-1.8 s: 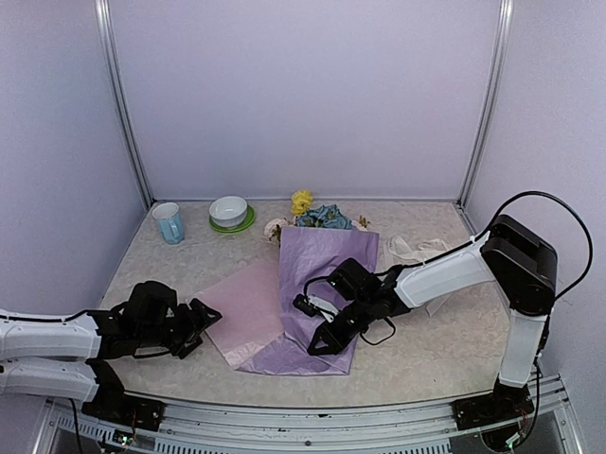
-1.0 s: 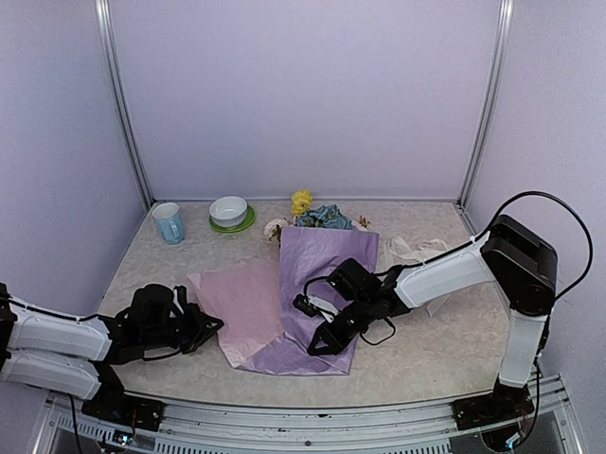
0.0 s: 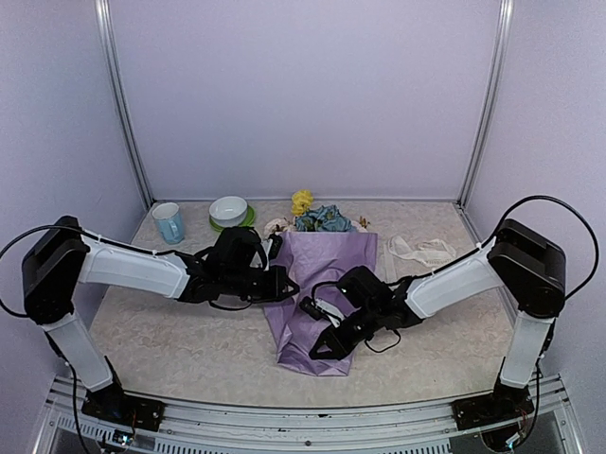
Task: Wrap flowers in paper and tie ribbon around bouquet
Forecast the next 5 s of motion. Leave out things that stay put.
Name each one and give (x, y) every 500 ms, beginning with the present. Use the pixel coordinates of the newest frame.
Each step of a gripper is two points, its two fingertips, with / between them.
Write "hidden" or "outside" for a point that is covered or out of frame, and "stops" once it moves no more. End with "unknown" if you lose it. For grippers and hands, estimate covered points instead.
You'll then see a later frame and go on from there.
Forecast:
robot's left gripper: (297, 290)/(297, 289) (301, 303)/(302, 303) (303, 304)/(303, 304) (330, 282)/(330, 282) (334, 308)/(335, 308) (333, 308)/(334, 308) (340, 297)/(340, 297) (346, 302)/(346, 302) stops
robot's right gripper: (311, 357)/(311, 356) (308, 329)/(309, 328) (326, 267)/(329, 266) (306, 256)/(310, 255) (315, 241)/(318, 241) (363, 243)/(376, 244) (345, 290)/(354, 292) (342, 280)/(350, 284) (358, 261)/(369, 268) (353, 264)/(363, 271) (347, 274)/(355, 279)

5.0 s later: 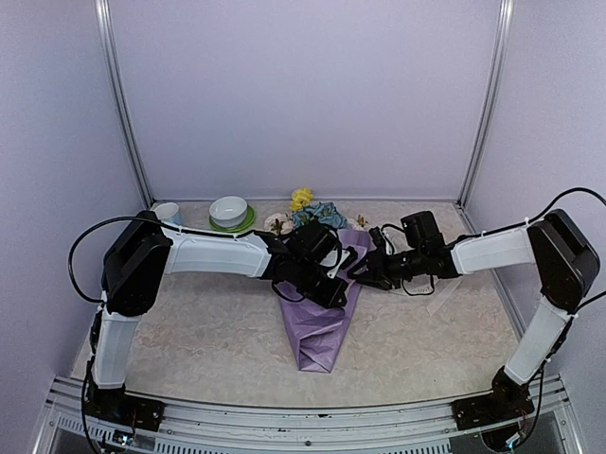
robot's left gripper: (344, 304)/(344, 304) (341, 303)/(348, 306) (331, 278)/(338, 282) (318, 340)/(320, 342) (326, 354)/(330, 361) (341, 322)/(342, 323) (345, 347)/(348, 353) (340, 343)/(343, 348) (341, 345)/(343, 350) (339, 345)/(343, 351) (321, 337)/(325, 341)
robot's right gripper: (348, 275)/(356, 280) (349, 274)/(349, 274) (352, 271)/(352, 271) (353, 266)/(354, 266) (353, 268)/(353, 268) (353, 267)/(353, 268) (354, 268)/(355, 268) (355, 271)/(380, 275) (353, 299)/(366, 308) (355, 310)/(355, 311) (355, 309)/(355, 310)

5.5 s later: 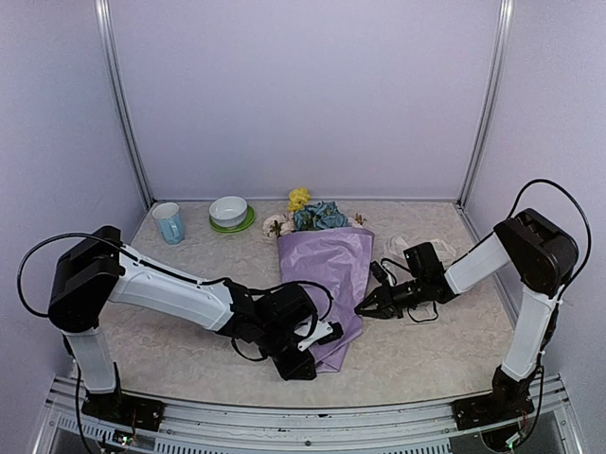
white printed ribbon: (424, 268) (424, 268) (424, 268) (424, 268) (424, 268) (424, 268) (421, 273) (418, 279) stops
robot's left gripper: (311, 374)/(314, 378) (299, 322)/(302, 324) (298, 354)/(301, 356) (323, 316)/(326, 320) (323, 338)/(326, 342) stops
robot's right gripper: (356, 311)/(356, 311) (357, 312)/(358, 312) (357, 312)/(357, 312) (355, 311)/(355, 311) (366, 273)/(372, 275) (394, 256)/(413, 258) (379, 284)/(381, 284) (377, 311)/(390, 312) (367, 296)/(386, 302) (348, 312)/(363, 321) (344, 314)/(345, 314)

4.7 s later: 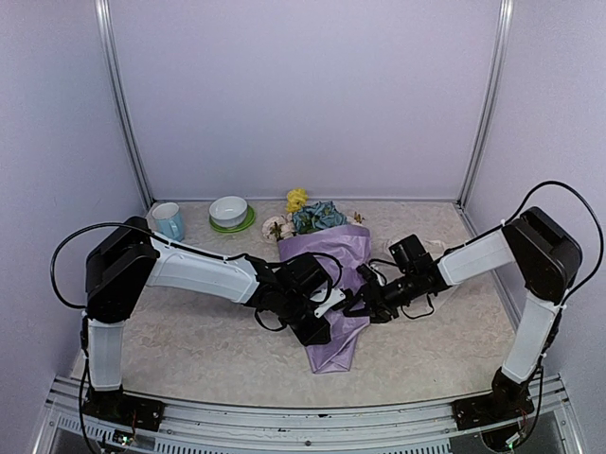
purple wrapping paper: (329, 290) (327, 288) (321, 280) (316, 272) (314, 270) (314, 269) (314, 265) (313, 259) (318, 264) (322, 272) (324, 280)
bunch of artificial flowers: (307, 219) (305, 218) (301, 213) (296, 208) (295, 207) (295, 206) (293, 206) (291, 205) (294, 207) (298, 209) (304, 211)
white printed ribbon: (417, 281) (417, 281) (417, 281) (417, 282) (416, 284) (413, 287) (404, 296) (381, 308) (352, 301) (340, 296) (334, 291)
robot's left gripper: (325, 339)/(328, 343) (324, 337)/(330, 345) (386, 312)/(392, 334) (381, 318)/(384, 345) (377, 304)/(381, 329) (384, 322)/(385, 322) (351, 396)/(351, 396) (264, 362)/(264, 363) (207, 302)/(208, 302) (194, 189)/(195, 189) (250, 142)/(251, 142)
robot's right gripper: (344, 313)/(354, 320) (344, 313)/(344, 313) (336, 294)/(337, 295) (333, 291)/(334, 291) (332, 288)/(333, 288) (335, 291)/(335, 292) (335, 288)/(335, 288) (334, 275)/(334, 275) (338, 277)/(339, 277) (346, 297)/(346, 297) (347, 304)/(347, 304)

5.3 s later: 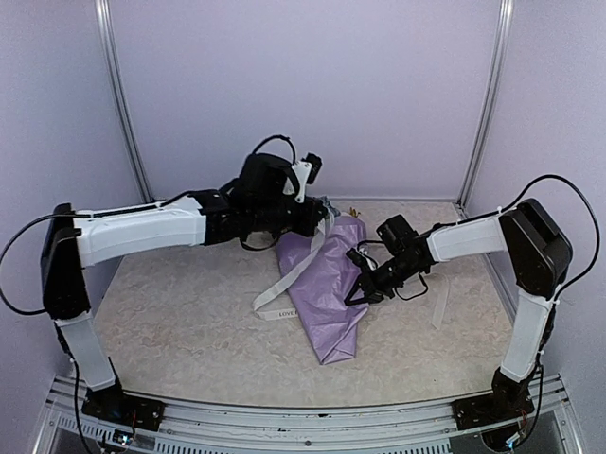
white printed ribbon: (331, 288) (337, 289) (343, 290) (344, 289) (364, 268) (342, 273) (328, 295) (319, 299) (334, 302) (332, 301) (324, 295)
robot's left gripper: (324, 212)/(325, 212) (349, 276)/(349, 276) (350, 281)/(350, 281) (350, 282)/(350, 282) (345, 278)/(346, 278) (341, 275)/(342, 275) (333, 273)/(333, 273) (304, 249)/(304, 249) (362, 265)/(362, 266) (360, 234)/(361, 235) (327, 226)/(328, 226)
robot's right gripper: (346, 303)/(346, 304) (351, 290)/(362, 291) (430, 265)/(457, 274) (442, 284)/(444, 284) (468, 152)/(469, 152) (334, 212)/(334, 212) (326, 253)/(326, 253) (336, 264)/(337, 264) (318, 251)/(321, 252) (321, 258)/(329, 259) (331, 263)/(340, 265)

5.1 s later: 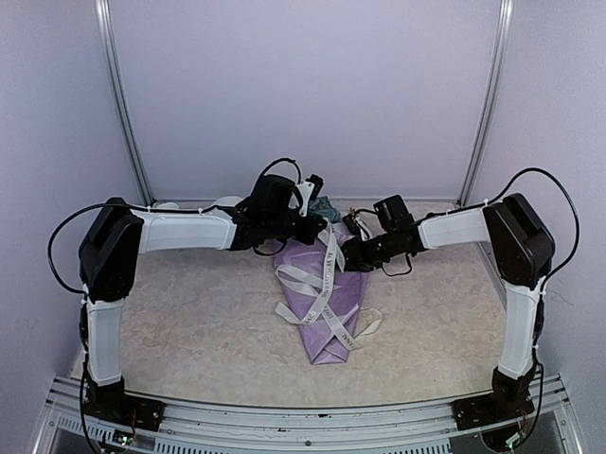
white printed ribbon: (323, 294) (321, 299) (321, 301) (323, 302) (325, 303) (328, 305) (333, 279) (326, 285) stops
robot's left gripper: (326, 225)/(326, 225) (334, 228)/(334, 228) (344, 237)/(345, 237) (325, 230)/(347, 246) (316, 278)/(322, 302) (316, 298)/(317, 299) (327, 244)/(327, 244) (325, 230)/(325, 231) (325, 259)/(325, 259) stops
robot's right gripper: (332, 263)/(341, 266) (340, 261)/(346, 262) (336, 267)/(347, 269) (340, 268)/(351, 271) (338, 271)/(349, 274) (339, 273)/(349, 276) (338, 278)/(348, 279) (334, 301)/(340, 299) (361, 271)/(371, 271) (344, 248)/(352, 246) (337, 277)/(348, 275)

